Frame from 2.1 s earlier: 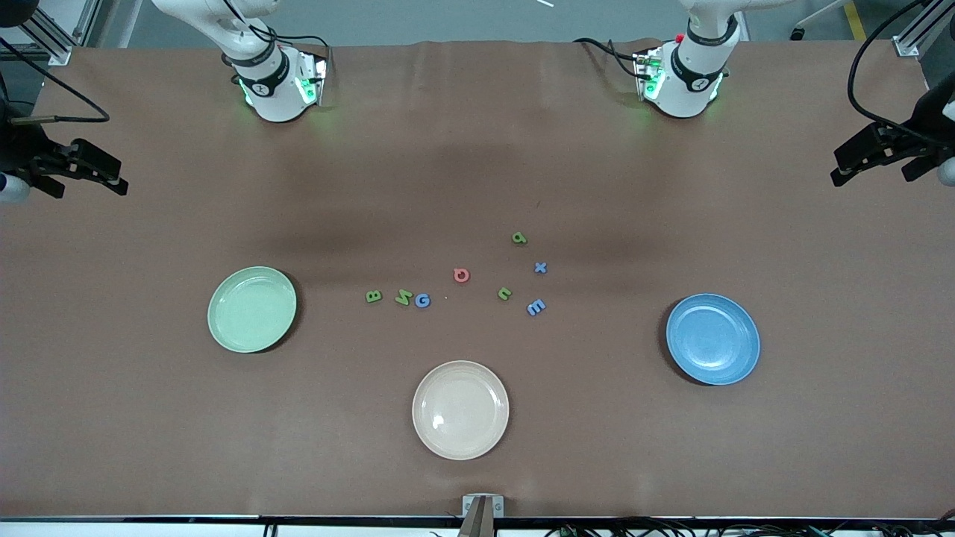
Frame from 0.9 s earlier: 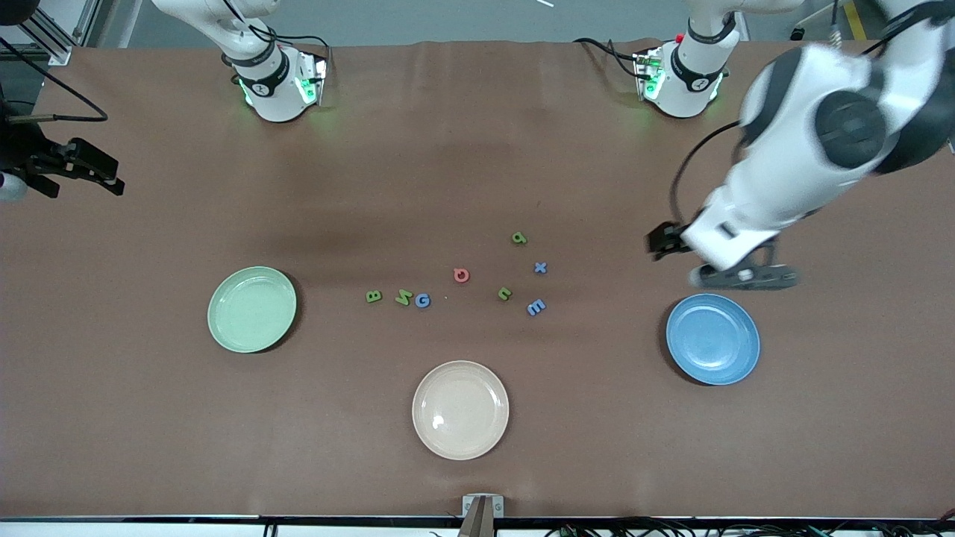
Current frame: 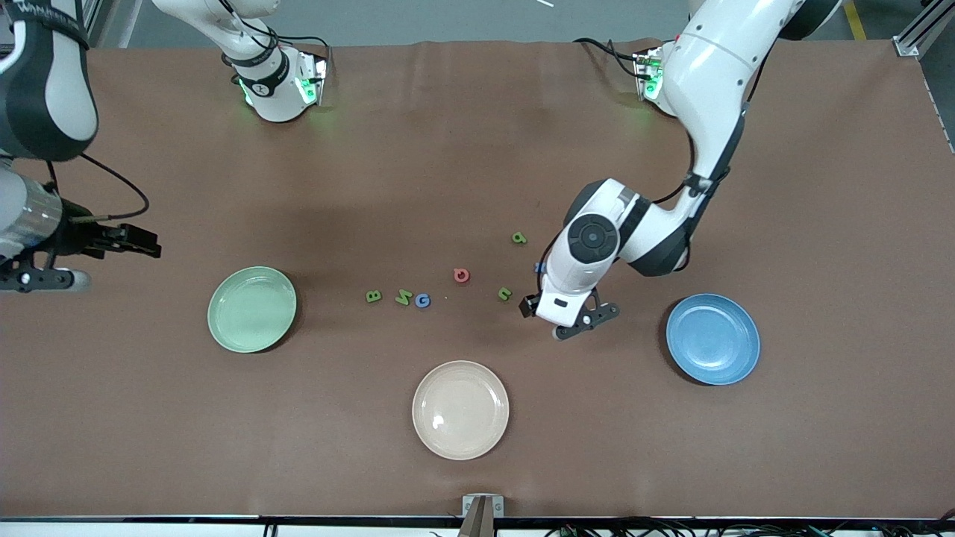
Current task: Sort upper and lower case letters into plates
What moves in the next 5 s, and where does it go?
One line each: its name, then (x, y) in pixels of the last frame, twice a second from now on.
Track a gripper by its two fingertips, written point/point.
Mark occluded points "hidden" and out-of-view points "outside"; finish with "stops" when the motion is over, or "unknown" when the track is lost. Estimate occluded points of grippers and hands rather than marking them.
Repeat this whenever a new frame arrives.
robot's left gripper: (534, 312)/(570, 297) (523, 312)/(551, 295) (523, 312)/(545, 299) (546, 330)/(560, 320) (625, 338)/(639, 328) (703, 343)/(718, 334) (711, 341)/(732, 331) (622, 333)/(660, 318) (521, 310)/(554, 291) (501, 301)/(524, 282) (495, 296)/(509, 284)
robot's right gripper: (105, 253)/(157, 251) (166, 246)/(210, 255) (241, 245)/(272, 272) (292, 250)/(308, 287) (330, 269)/(342, 304) (356, 284)/(366, 316) (366, 286)/(374, 313) (371, 288)/(378, 311) (372, 296)/(375, 306) (315, 302)/(321, 313) (254, 286)/(262, 295)

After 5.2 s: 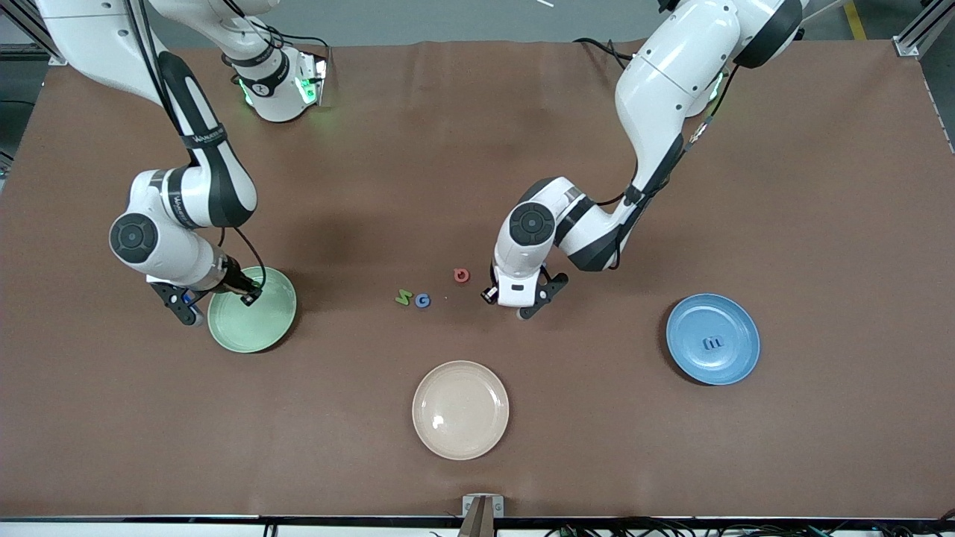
robot's left gripper: (496, 298)/(509, 286) (498, 302)/(513, 288) (501, 300)/(509, 293) (543, 333)/(551, 325) (662, 341)/(673, 335) (701, 333)/(720, 324) (665, 333)/(702, 314) (595, 305)/(630, 283) (547, 296)/(578, 274) (537, 285)/(561, 266) (534, 282)/(557, 265)
robot's right gripper: (250, 284)/(257, 292) (253, 284)/(260, 292) (257, 283)/(266, 293) (265, 275)/(290, 303) (344, 271)/(353, 307) (386, 274)/(386, 311) (404, 275)/(404, 310) (405, 286)/(405, 306) (399, 295)/(400, 307) (331, 310)/(336, 322) (263, 292)/(270, 303)

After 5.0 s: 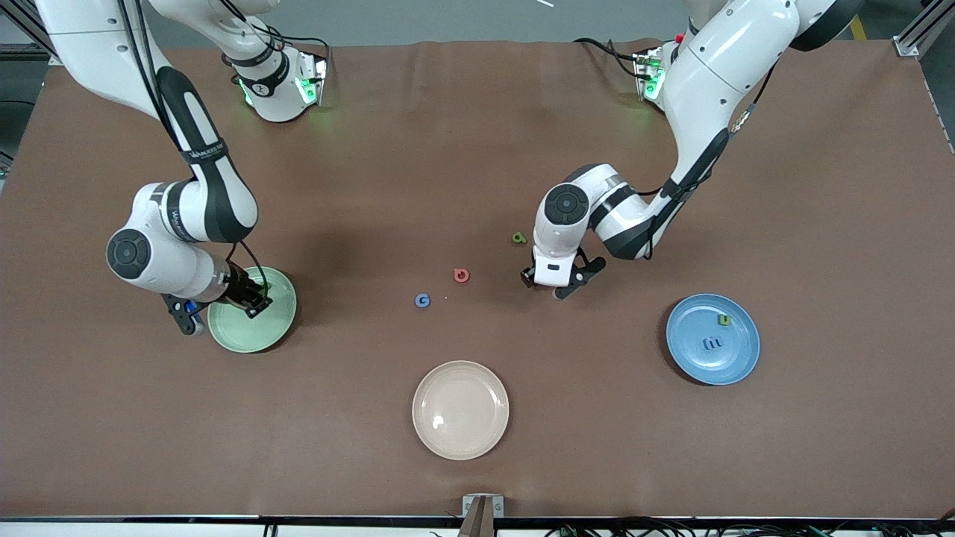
robot's left gripper: (534, 282)/(557, 265) (531, 274)/(550, 260) (533, 269)/(542, 262) (553, 283)/(553, 282) (556, 293)/(565, 286) (551, 295)/(569, 281) (550, 295)/(571, 277) (553, 291)/(566, 280) (557, 298)/(567, 289) (637, 329)/(648, 321) (698, 337)/(711, 330)
robot's right gripper: (262, 291)/(269, 302) (270, 287)/(277, 297) (276, 290)/(283, 300) (271, 290)/(285, 308) (282, 283)/(303, 314) (361, 279)/(375, 314) (395, 286)/(406, 321) (411, 279)/(423, 313) (413, 282)/(422, 311) (417, 284)/(425, 307) (419, 294)/(423, 306)

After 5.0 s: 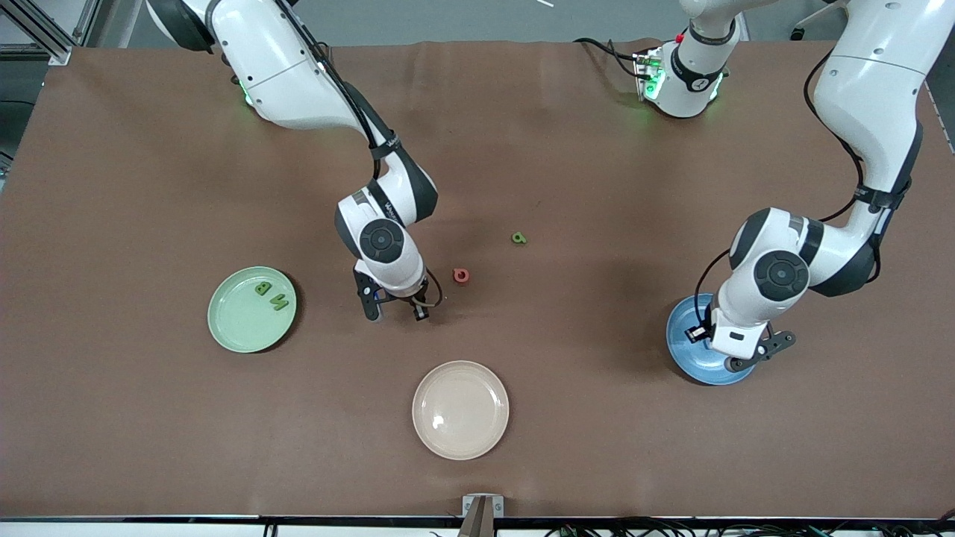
robot's left gripper: (699, 337)/(712, 330) (662, 334)/(695, 318) (582, 294)/(616, 276) (533, 259)/(561, 236) (515, 244)/(537, 221) (513, 243)/(531, 223) (509, 245)/(524, 229) (514, 255)/(522, 246) (541, 295)/(551, 286) (628, 328)/(640, 321) (695, 322)/(710, 317)
robot's right gripper: (419, 294)/(423, 306) (358, 316)/(364, 329) (260, 301)/(268, 313) (216, 296)/(225, 305) (241, 297)/(250, 305) (236, 299)/(245, 308) (236, 299)/(249, 312) (234, 285)/(260, 313) (338, 276)/(359, 309) (418, 265)/(425, 301) (451, 259)/(453, 294)

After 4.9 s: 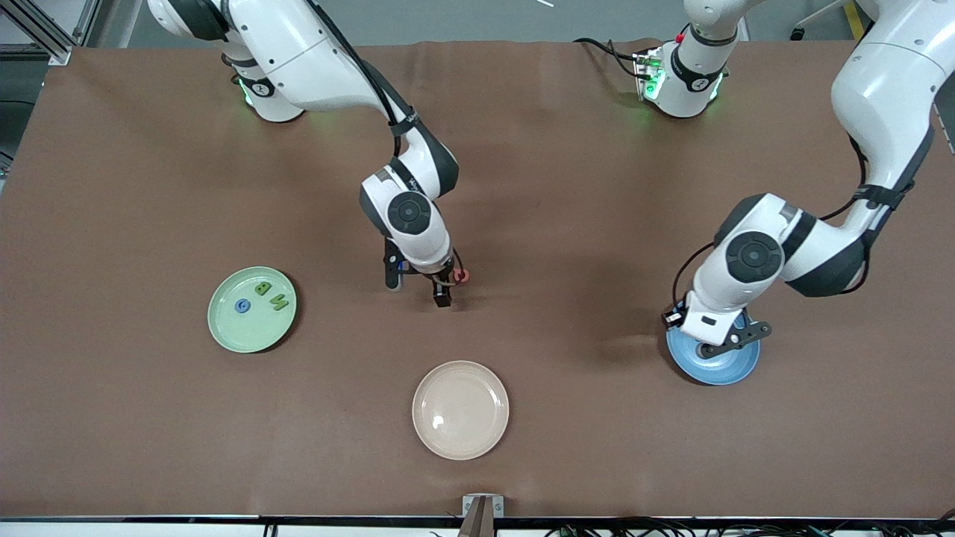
red letter Q: (461, 274) (461, 274) hidden hidden hidden hidden hidden hidden (257, 316) stops
robot's left gripper: (682, 324)/(696, 318) (712, 319)/(727, 315) (710, 325)/(738, 316) (719, 344)/(763, 329) (740, 340)/(784, 320) (783, 323)/(835, 307) (817, 296)/(873, 283) (810, 272)/(871, 263) (803, 264)/(865, 257) (771, 270)/(836, 262) (779, 252)/(845, 243)
robot's right gripper: (446, 261)/(448, 297) (459, 254)/(461, 288) (462, 263)/(463, 283) (431, 288)/(434, 301) (346, 313)/(352, 327) (272, 303)/(281, 315) (248, 304)/(257, 314) (252, 309)/(260, 319) (253, 311)/(263, 323) (232, 305)/(263, 327) (157, 309)/(200, 315)

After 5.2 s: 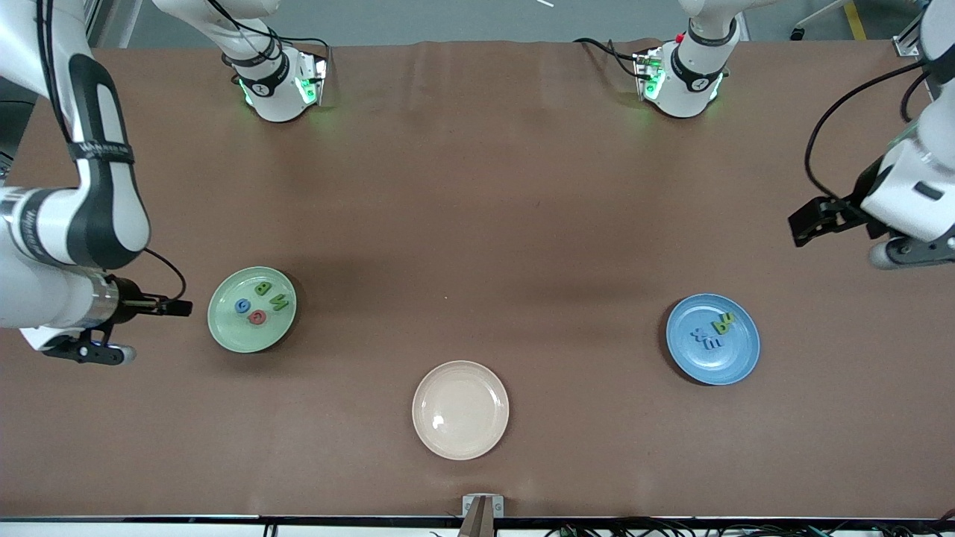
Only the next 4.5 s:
robot's left gripper: (799, 241)/(866, 234) (791, 202)/(857, 199) (798, 163)/(864, 158) stops
robot's right gripper: (143, 301)/(188, 307) (89, 279)/(143, 285) (86, 282)/(142, 287) (81, 268)/(139, 273) (72, 255)/(132, 255) (75, 254)/(133, 254) (74, 224)/(133, 223) (63, 205)/(124, 204) (69, 199)/(130, 197) (68, 196)/(128, 195)

